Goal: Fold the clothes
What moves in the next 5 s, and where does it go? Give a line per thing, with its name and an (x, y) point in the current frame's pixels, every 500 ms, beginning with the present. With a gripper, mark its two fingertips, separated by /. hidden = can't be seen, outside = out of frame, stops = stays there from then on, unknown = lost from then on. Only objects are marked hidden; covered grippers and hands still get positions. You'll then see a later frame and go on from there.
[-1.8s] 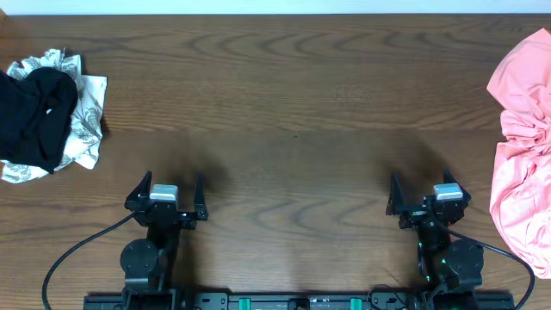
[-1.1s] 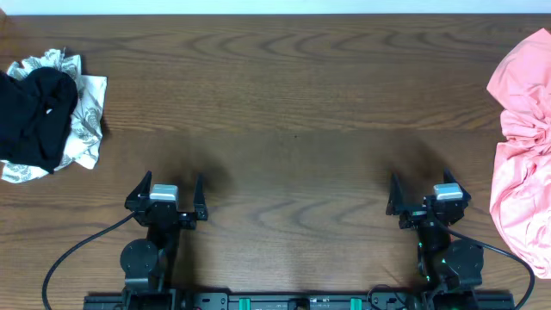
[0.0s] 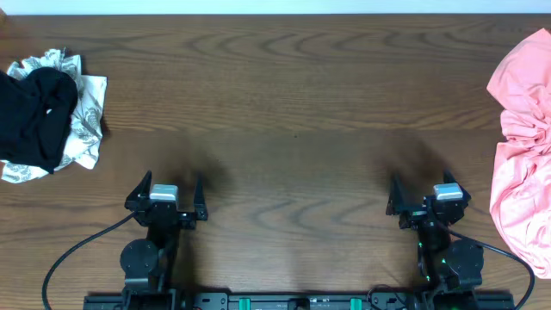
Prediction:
robot's right gripper: (395, 175)/(442, 171) (395, 175)/(442, 171) (394, 176)/(440, 171) (406, 166)/(452, 166) (458, 122)/(514, 138) (500, 110)/(547, 135) (541, 97)/outside (542, 77)/outside (525, 74)/outside (490, 98)/(529, 91) (489, 101)/(517, 95)

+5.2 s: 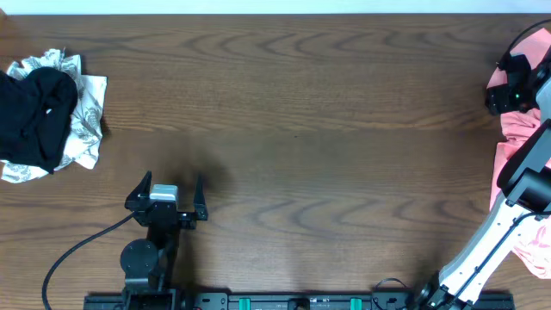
pink printed T-shirt: (529, 153) (529, 153) (529, 153) (523, 153) (508, 144) (493, 138) (486, 134) stops
robot's right gripper: (489, 102)/(517, 96) (498, 103)/(516, 100) (511, 104)/(511, 104) (497, 91)/(497, 91) (501, 43)/(501, 43) (469, 35)/(469, 35) (458, 53)/(492, 44) (427, 59)/(466, 46) (405, 61)/(433, 54) (401, 76)/(428, 69) (412, 80)/(434, 75)

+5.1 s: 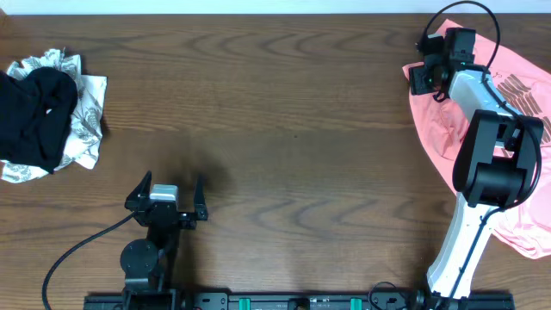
robot's right gripper: (412, 79)/(434, 75) (415, 79)/(438, 77) (419, 81)/(440, 79) (414, 82)/(435, 79) (416, 81)/(442, 77) (401, 81)/(427, 73) (401, 81)/(425, 72) (405, 79)/(425, 74) (410, 79)/(424, 76) (413, 76)/(419, 75) (419, 69)/(419, 69)

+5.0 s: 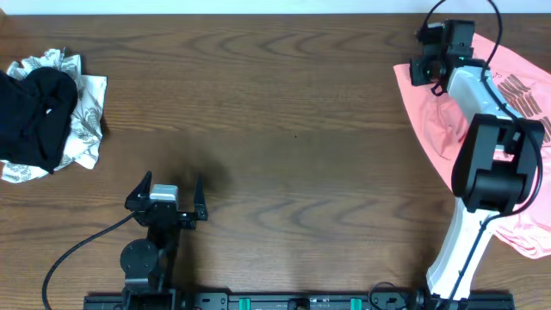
pink printed T-shirt: (485, 134) (485, 134) (485, 134) (485, 134) (485, 134) (483, 132) (474, 129) (448, 127) (409, 126) (366, 126) (356, 129)
robot's right gripper: (420, 68)/(420, 68) (416, 65)/(427, 63) (413, 75)/(423, 73) (419, 74)/(419, 74) (421, 64)/(421, 64) (397, 66)/(397, 66) (358, 63)/(358, 63) (314, 62)/(314, 62) (257, 80)/(257, 80) (207, 122)/(207, 122) (187, 151)/(187, 151)

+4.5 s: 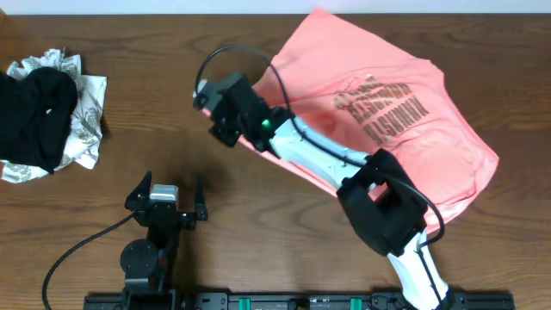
pink printed T-shirt: (367, 126) (357, 129) (347, 132) (339, 134) stops
robot's right gripper: (209, 119)/(209, 119) (187, 150)/(187, 150) (175, 155)/(185, 138) (258, 106)/(276, 97) (388, 112)/(420, 115) (443, 150)/(473, 163) (466, 158)/(466, 158) (465, 158)/(465, 158) (467, 156)/(467, 156) (467, 152)/(467, 152) (476, 137)/(476, 137)

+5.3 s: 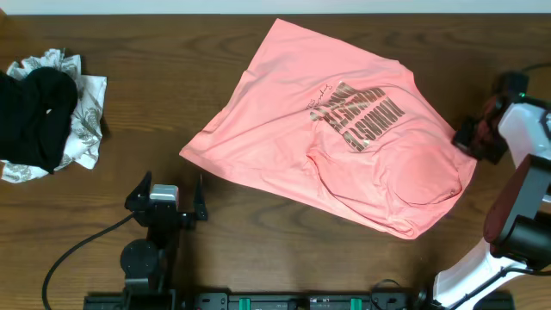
pink printed T-shirt: (339, 134) (341, 132) (351, 126) (357, 123) stops
robot's right gripper: (467, 152)/(467, 152) (460, 159)/(460, 159) (474, 128)/(474, 128) (488, 102)/(488, 102) (465, 84)/(479, 87) (442, 134)/(462, 143) (443, 166)/(460, 175) (443, 170)/(459, 179) (450, 178)/(450, 178) (458, 171)/(458, 171) (474, 172)/(474, 172)

